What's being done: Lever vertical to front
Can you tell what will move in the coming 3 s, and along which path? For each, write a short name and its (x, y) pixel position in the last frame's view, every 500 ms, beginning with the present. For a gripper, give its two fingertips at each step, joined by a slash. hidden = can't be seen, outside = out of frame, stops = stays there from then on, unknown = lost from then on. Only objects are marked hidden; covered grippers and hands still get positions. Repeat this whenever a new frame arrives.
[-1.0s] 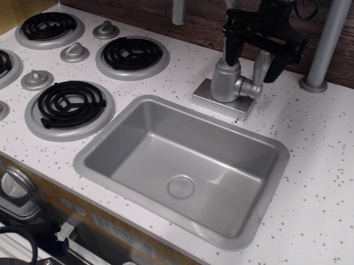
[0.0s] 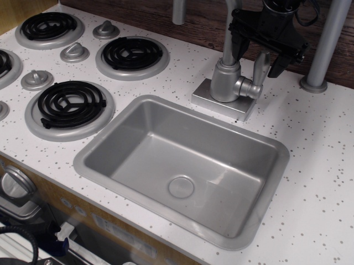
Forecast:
silver faucet lever: (259, 74) (259, 74) (256, 78) (254, 84) (251, 89) (247, 98) (246, 102)
black robot gripper: (236, 60)/(272, 77) (247, 63)/(267, 72) (246, 72)/(263, 79) (242, 83)/(259, 89) (238, 93)/(256, 99) (233, 109)/(251, 115) (231, 116)/(249, 121)

